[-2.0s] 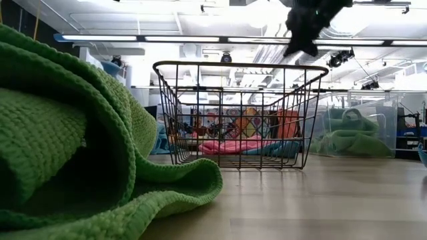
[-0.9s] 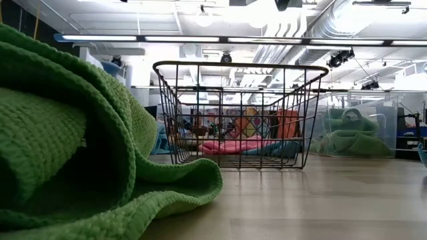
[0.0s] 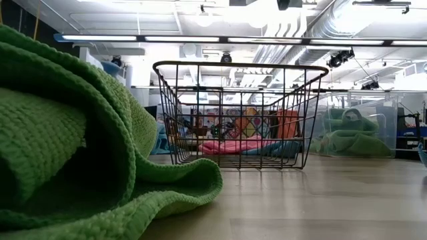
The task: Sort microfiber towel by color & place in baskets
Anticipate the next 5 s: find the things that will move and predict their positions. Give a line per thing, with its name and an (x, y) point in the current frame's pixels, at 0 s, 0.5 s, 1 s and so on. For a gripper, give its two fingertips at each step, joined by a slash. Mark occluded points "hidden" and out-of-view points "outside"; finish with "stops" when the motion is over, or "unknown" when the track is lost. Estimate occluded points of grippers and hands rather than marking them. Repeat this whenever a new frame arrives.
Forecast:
green microfiber towel: (77, 147) (77, 147) (77, 147) (77, 146) (82, 137) (109, 103) (136, 69) (162, 45) (186, 39) (210, 33) (225, 31)
robot's left gripper: outside outside outside (104, 85)/(67, 66) (88, 122)/(51, 116) (97, 59)/(97, 58) outside outside outside outside outside

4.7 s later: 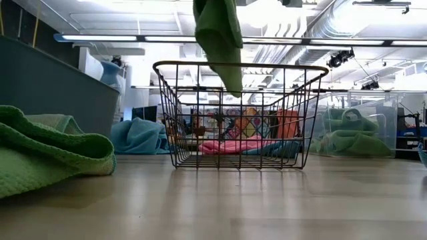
green microfiber towel: (220, 30) (228, 31) (234, 31) (260, 24) (297, 8) (304, 7) (301, 15) (314, 48) (327, 72) (339, 87) (344, 105)
robot's right gripper: outside outside outside outside outside outside outside (291, 23)/(291, 23) (315, 37)/(315, 37) (323, 68)/(323, 68) (333, 95)/(333, 95)

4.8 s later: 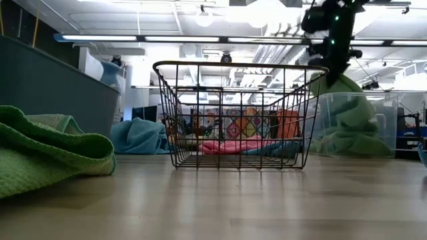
green microfiber towel: (344, 101) (345, 109) (346, 117) (349, 122) (348, 119) (349, 116) (348, 116) (348, 116) (348, 116) (346, 117) (338, 120)
clear plastic bin: (352, 125) (351, 124) (350, 124) (354, 120) (353, 121) (352, 122) (352, 122) (351, 121) (351, 121) (349, 122) (338, 124)
robot's right gripper: (331, 87)/(331, 87) (342, 105)/(342, 105) (343, 118)/(343, 118) (340, 128)/(340, 128) (337, 120)/(336, 119) (345, 107)/(342, 105) (338, 88)/(339, 86) (318, 86)/(326, 86) (312, 103)/(313, 103) (298, 109)/(298, 109) (298, 93)/(298, 93)

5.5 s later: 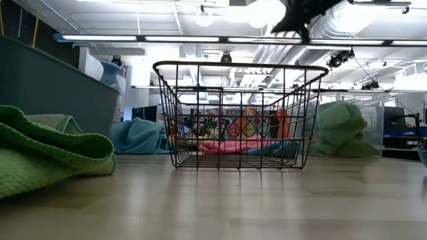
green microfiber towel with tag: (40, 152) (40, 152) (40, 152) (40, 152) (40, 152) (40, 152) (40, 152) (40, 152) (40, 152) (39, 148) (36, 131)
robot's right gripper: (269, 30)/(269, 30) outside outside outside outside outside outside outside outside outside outside

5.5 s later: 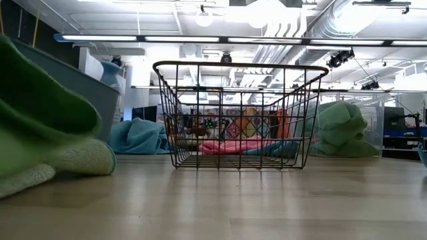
green microfiber towel with tag: (32, 113) (68, 77) (103, 41) (139, 5) (181, 3) (178, 14) (183, 12) (189, 17) (207, 18) (225, 17) (208, 17)

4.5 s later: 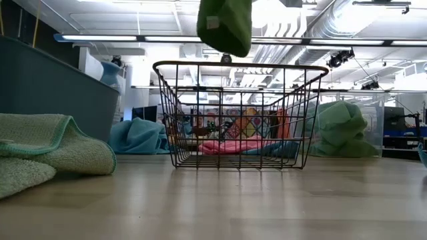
green microfiber towel with tag: (225, 17) (208, 17) (206, 17) (214, 18) (224, 18) (272, 23) (307, 30) (305, 44) (317, 75) (331, 96) (335, 103)
robot's right gripper: outside outside outside outside outside outside outside (296, 18)/(296, 18) (307, 53)/(307, 53) (326, 96)/(326, 96) (338, 107)/(338, 107)

